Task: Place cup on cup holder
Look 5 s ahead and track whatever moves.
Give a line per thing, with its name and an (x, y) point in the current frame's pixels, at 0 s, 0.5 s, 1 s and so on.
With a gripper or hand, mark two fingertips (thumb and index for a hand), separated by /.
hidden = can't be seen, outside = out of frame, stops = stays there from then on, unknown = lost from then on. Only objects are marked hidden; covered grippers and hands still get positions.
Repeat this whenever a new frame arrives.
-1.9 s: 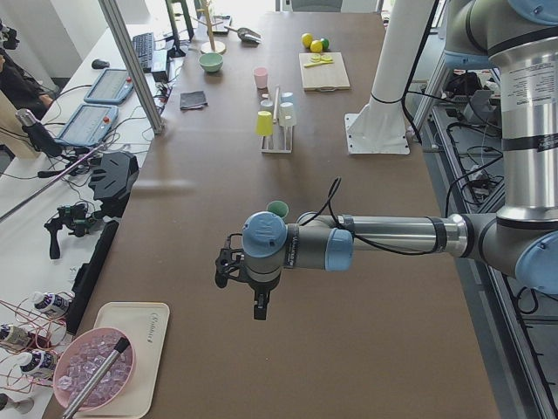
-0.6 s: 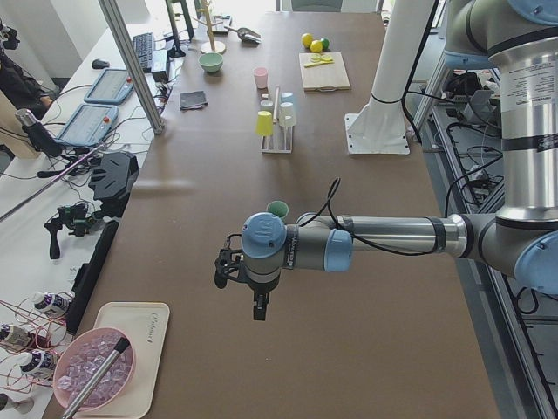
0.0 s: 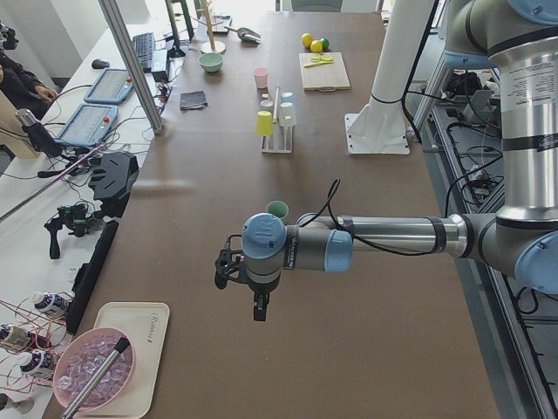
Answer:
bystander's hand: (55, 93)/(53, 100) (13, 56)/(7, 56) (7, 51)/(1, 51) (6, 51)/(1, 51) outside outside outside outside outside outside outside
robot's left gripper: (261, 313)/(265, 281) (261, 314)/(265, 281) (261, 313)/(265, 281) (253, 309)/(258, 277) (231, 281)/(237, 251) (221, 251)/(228, 223) (227, 246)/(232, 220) (225, 235)/(232, 213) (226, 237)/(233, 215) (243, 234)/(247, 213) (245, 232)/(248, 212)
robot's right gripper: (278, 3)/outside (278, 10)/(276, 2) (279, 12)/(277, 4) (276, 13)/(274, 6) (276, 13)/(273, 6) (277, 18)/(272, 11) (275, 27)/(269, 19) (271, 35)/(262, 24) (269, 43)/(259, 33) (266, 51)/(256, 42) (259, 61)/(249, 53)

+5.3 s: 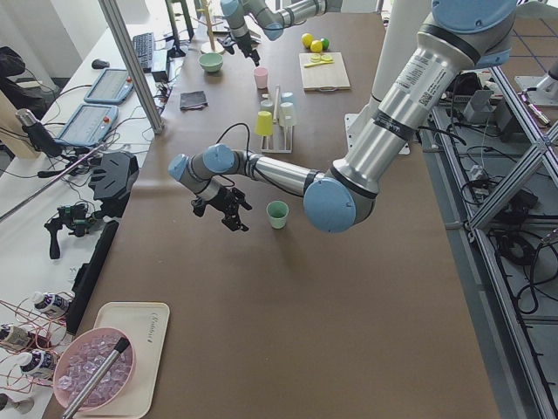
robot's left gripper: (248, 230)/(251, 211) (253, 230)/(256, 211) (258, 231)/(260, 211) (262, 232)/(264, 213) (264, 234)/(266, 215) (266, 232)/(267, 213) (269, 231)/(269, 212) (273, 230)/(273, 212) (275, 231)/(275, 212) stops
robot's right gripper: (258, 66)/(248, 58) (256, 76)/(246, 68) (256, 83)/(245, 76) (261, 87)/(247, 82) (265, 89)/(251, 84) (267, 87)/(253, 83) (269, 87)/(254, 84) (269, 84)/(253, 82) stops

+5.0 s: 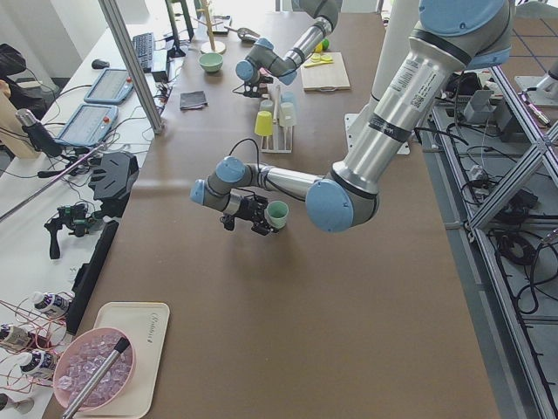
green cup: (277, 215) (279, 210) (280, 204) (273, 196) (256, 185) (240, 174) (240, 148) (246, 117) (250, 95) (257, 85) (271, 89)
robot's left gripper: (278, 231)/(277, 212) (281, 229)/(280, 215) (284, 222)/(284, 208) (275, 209)/(280, 195) (251, 201)/(263, 191) (228, 189)/(241, 181) (225, 146)/(238, 141) (233, 110)/(247, 105) (243, 90)/(258, 85) (254, 85)/(268, 79) (276, 89)/(289, 82)
robot's right gripper: (269, 82)/(254, 81) (270, 81)/(254, 80) (269, 81)/(254, 79) (269, 80)/(254, 78) (269, 79)/(253, 77) (269, 78)/(253, 77) (269, 78)/(254, 76) (268, 77)/(257, 75) (265, 73)/(254, 72) (260, 66)/(248, 63) (260, 50)/(249, 46)

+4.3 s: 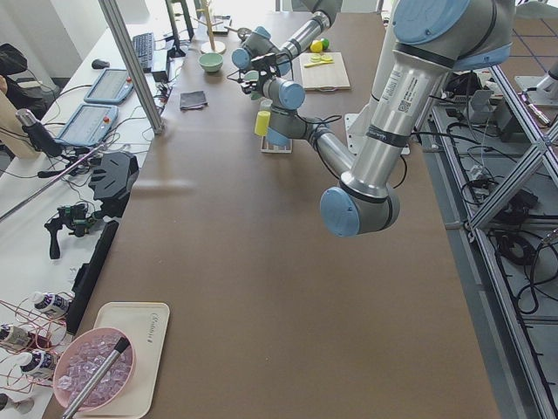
green cup: (252, 83) (266, 87) (280, 92) (287, 94) (287, 95) (286, 99) (285, 101) (285, 103) stops
pink cup: hidden hidden (250, 39) (252, 39) (253, 38) (250, 37) (250, 36) (249, 36) (251, 40) (257, 48) (262, 55)
robot's left gripper: (245, 83)/(259, 78) (271, 89)/(284, 82) (278, 93)/(291, 85) (280, 97)/(291, 89) (279, 97)/(291, 90) (279, 100)/(291, 93) (278, 100)/(290, 93) (277, 102)/(289, 95) (276, 105)/(288, 99) stops
robot's right gripper: (262, 69)/(251, 67) (259, 56)/(248, 52) (259, 46)/(249, 42) (259, 46)/(249, 43) (260, 46)/(248, 45) (257, 45)/(245, 44) (253, 46)/(240, 44) (252, 43)/(240, 40) (256, 52)/(244, 48) (265, 57)/(251, 56) (265, 58)/(251, 58)

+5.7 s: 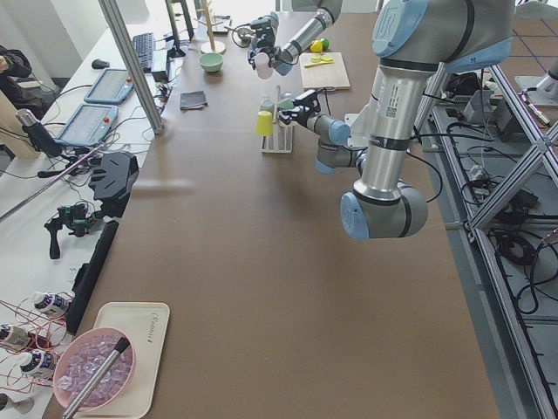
green cup: (286, 110) (286, 118) (286, 126) hidden hidden hidden (288, 126) stops
pink cup: (263, 65) (265, 75) (266, 85) (265, 86) (264, 88) (264, 89) (264, 90) (264, 93) (264, 96) stops
robot's left gripper: (278, 110)/(290, 103) (277, 113)/(293, 104) (272, 116)/(289, 107) (257, 115)/(274, 108) (242, 125)/(257, 117) (225, 141)/(238, 129) (213, 189)/(223, 173) (225, 237)/(233, 219) (227, 268)/(233, 245) (232, 280)/(238, 254) (239, 294)/(243, 265)
robot's right gripper: (268, 68)/(254, 69) (266, 77)/(251, 79) (271, 87)/(257, 89) (271, 89)/(257, 91) (270, 90)/(255, 92) (270, 91)/(255, 92) (270, 91)/(256, 93) (271, 91)/(254, 92) (272, 89)/(253, 92) (271, 88)/(252, 91) (259, 82)/(240, 83)

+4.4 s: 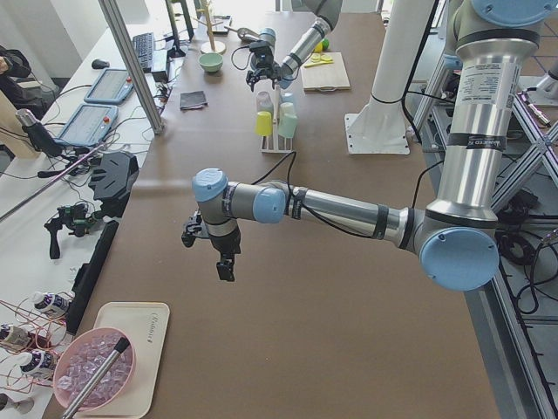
bystander's hand: (4, 58)/(7, 65) (3, 58)/(6, 64) (2, 58)/(5, 64) (2, 59)/(4, 64) (2, 59)/(4, 65) (17, 70)/(18, 76) (36, 82)/(35, 89) (53, 94)/(51, 102) stops
robot's left gripper: (231, 280)/(238, 255) (238, 291)/(243, 263) (249, 312)/(254, 281) (251, 317)/(257, 285) (250, 320)/(256, 288) stops
robot's right gripper: (271, 89)/(252, 91) (260, 83)/(241, 85) (243, 78)/(227, 79) (225, 77)/(214, 75) (212, 79)/(208, 71) (217, 79)/(216, 69) (230, 64)/(232, 55) (249, 42)/(253, 34) (260, 21)/(265, 14) (272, 9)/(274, 2) (280, 5)/outside

